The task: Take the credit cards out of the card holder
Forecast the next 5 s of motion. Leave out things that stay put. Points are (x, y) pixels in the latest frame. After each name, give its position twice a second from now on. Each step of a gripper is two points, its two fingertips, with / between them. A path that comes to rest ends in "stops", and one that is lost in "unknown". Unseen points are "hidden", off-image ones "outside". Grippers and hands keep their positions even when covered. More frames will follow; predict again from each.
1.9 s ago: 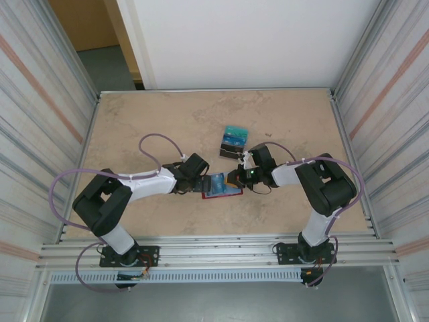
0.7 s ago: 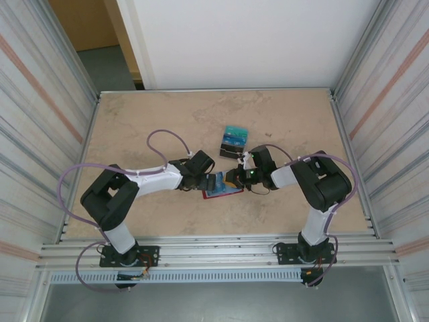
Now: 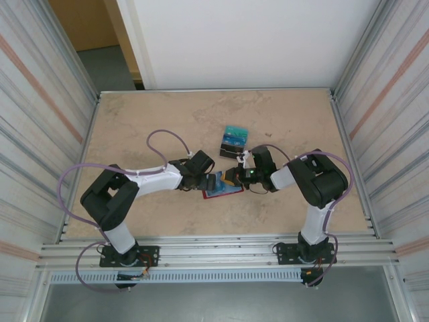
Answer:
blue credit card: (219, 181) (223, 181) (231, 174) (233, 145) (235, 131) (234, 134) (234, 137) (234, 139) (234, 140) hidden (234, 140)
robot's left gripper: (188, 179)/(210, 181) (186, 178)/(208, 180) (183, 178)/(206, 180) (182, 174)/(205, 175) (179, 176)/(202, 177) (176, 174)/(200, 175) (174, 173)/(198, 174) (174, 173)/(198, 173) (168, 174)/(192, 173) (158, 179)/(181, 173) (150, 183)/(173, 175)
robot's right gripper: (221, 177)/(221, 178) (227, 177)/(227, 177) (234, 168)/(234, 168) (238, 137)/(238, 137) (238, 127)/(238, 127) (236, 128)/(236, 128) (236, 133)/(236, 133) (233, 139)/(236, 134) (233, 135)/(240, 130) (214, 166)/(228, 159) (197, 180)/(211, 174)

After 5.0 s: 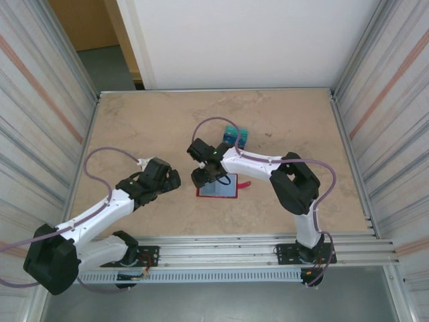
red card holder: (217, 185) (217, 185) (218, 185) (222, 186) (231, 184) (234, 183) (234, 183) (234, 183) (234, 183) (234, 183) (238, 179)
robot's left gripper: (150, 183)/(173, 175) (150, 184)/(172, 176) (150, 184)/(173, 176) (150, 183)/(173, 175) (150, 183)/(173, 175) (150, 183)/(173, 175) (151, 183)/(173, 175) (153, 181)/(176, 174) (155, 181)/(177, 174) (156, 180)/(178, 173) (157, 177)/(180, 171)
robot's right gripper: (197, 180)/(210, 174) (196, 185)/(208, 178) (199, 186)/(207, 182) (206, 189)/(211, 186) (213, 186)/(220, 182) (219, 182)/(222, 180) (224, 179)/(229, 177) (215, 186)/(224, 182) (216, 190)/(226, 186) (219, 187)/(224, 186) (224, 182)/(230, 180)

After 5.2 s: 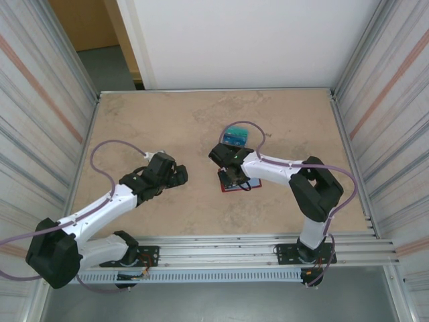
robot's left gripper: (158, 177)/(181, 171) (159, 175)/(182, 170) (172, 172)/(196, 170) (194, 171)/(218, 174) (201, 175)/(223, 178) (201, 176)/(224, 179) (201, 176)/(223, 179) (195, 179)/(217, 182) (189, 181)/(212, 184) (191, 172)/(214, 173) (193, 172)/(215, 174)
robot's right gripper: (226, 181)/(233, 179) (236, 175)/(243, 174) (249, 175)/(256, 174) (252, 174)/(258, 174) (243, 168)/(248, 168) (235, 176)/(240, 176) (233, 176)/(237, 177) (230, 177)/(232, 178) (227, 178)/(229, 179) (230, 178)/(234, 179) (228, 175)/(231, 176)

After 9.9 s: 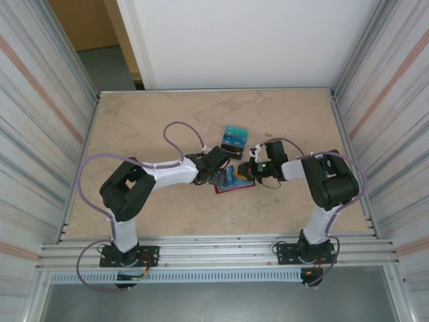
blue credit card: (229, 176) (233, 174) (235, 165) (238, 143) (235, 134) (235, 134) (235, 136) (235, 137) stops
robot's left gripper: (197, 171)/(219, 175) (194, 170)/(216, 173) (190, 169)/(212, 172) (185, 167)/(209, 170) (181, 172)/(204, 174) (180, 172)/(203, 173) (178, 171)/(202, 172) (178, 171)/(201, 172) (174, 171)/(198, 170) (161, 175)/(184, 171) (154, 179)/(178, 173)
robot's right gripper: (233, 172)/(234, 172) (237, 170)/(238, 170) (239, 160)/(239, 160) (241, 139)/(241, 139) (240, 131)/(240, 130) (240, 131)/(240, 130) (237, 132)/(237, 131) (234, 139)/(237, 134) (233, 138)/(240, 132) (218, 170)/(226, 165) (209, 184)/(219, 178)

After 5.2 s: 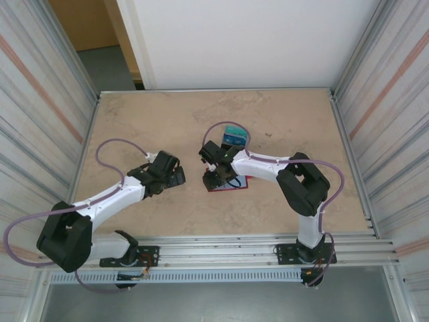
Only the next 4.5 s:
red card holder: (227, 178) (227, 178) (227, 178) (235, 176) (243, 175) (250, 173) (250, 172) (238, 182) (232, 191) (232, 190)
robot's left gripper: (154, 179)/(177, 173) (155, 179)/(178, 173) (155, 179)/(178, 173) (156, 176)/(180, 170) (159, 173)/(182, 167) (164, 170)/(188, 166) (185, 168)/(209, 168) (188, 169)/(211, 170) (192, 177)/(215, 180) (185, 185)/(208, 188)
robot's right gripper: (208, 183)/(218, 178) (208, 184)/(218, 179) (213, 181)/(216, 179) (222, 175)/(224, 174) (233, 173)/(238, 171) (252, 171)/(258, 171) (258, 169)/(260, 169) (246, 178)/(247, 179) (238, 188)/(238, 188) (236, 186)/(237, 187)

